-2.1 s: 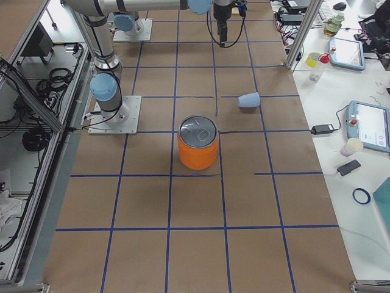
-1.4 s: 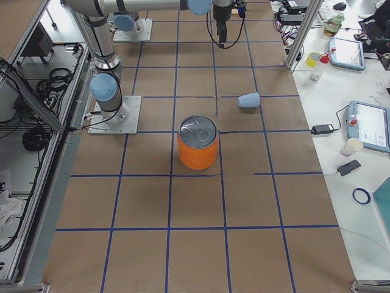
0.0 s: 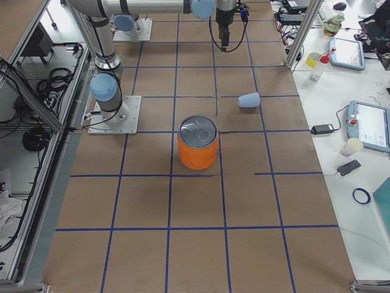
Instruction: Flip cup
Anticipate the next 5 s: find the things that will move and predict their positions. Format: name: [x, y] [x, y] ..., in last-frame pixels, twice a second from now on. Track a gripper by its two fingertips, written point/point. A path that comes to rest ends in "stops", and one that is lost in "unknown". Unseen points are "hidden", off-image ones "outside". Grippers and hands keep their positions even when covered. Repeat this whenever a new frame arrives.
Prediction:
light blue cup: [249, 101] [249, 101] [249, 101] [249, 101] [249, 100] [249, 92] [248, 84] [243, 74] [231, 56] [225, 52] [221, 54]
left gripper: [224, 51]/[224, 45] [230, 53]/[230, 47] [238, 70]/[238, 63] [247, 88]/[246, 81] [254, 104]/[253, 97] [253, 96]/[251, 90] [253, 88]/[250, 82] [248, 76]/[244, 71] [236, 56]/[227, 53] [230, 50]/[219, 49] [227, 52]/[216, 51]

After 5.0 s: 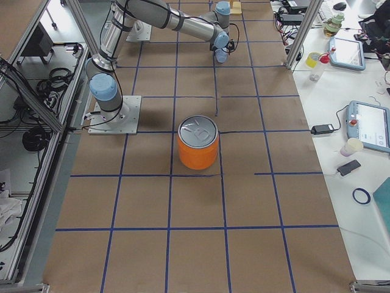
light blue cup: [221, 54] [222, 53] [222, 53] [222, 53] [222, 53] [223, 53] [223, 54] [224, 55] [227, 48] [229, 38] [232, 30]
left gripper: [227, 52]/[216, 51] [230, 45]/[215, 44] [228, 43]/[214, 39] [225, 40]/[213, 35] [221, 40]/[212, 34] [216, 43]/[213, 36] [216, 44]/[214, 37] stops
right gripper: outside outside outside outside [226, 25]/[232, 25] [228, 38]/[235, 38] [227, 42]/[232, 43] [226, 46]/[230, 47] [228, 40]/[232, 40] [232, 31]/[235, 31] [234, 24]/[237, 23]

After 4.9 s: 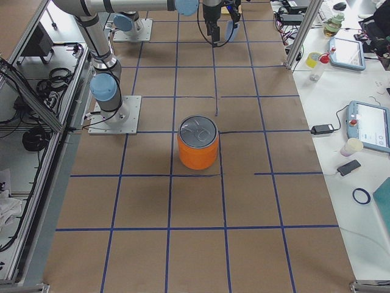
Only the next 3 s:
light blue cup: [232, 31] [234, 26] [235, 21] [236, 19] [235, 21] stops
right gripper: [234, 25]/[237, 24] [235, 22]/[238, 21] stops

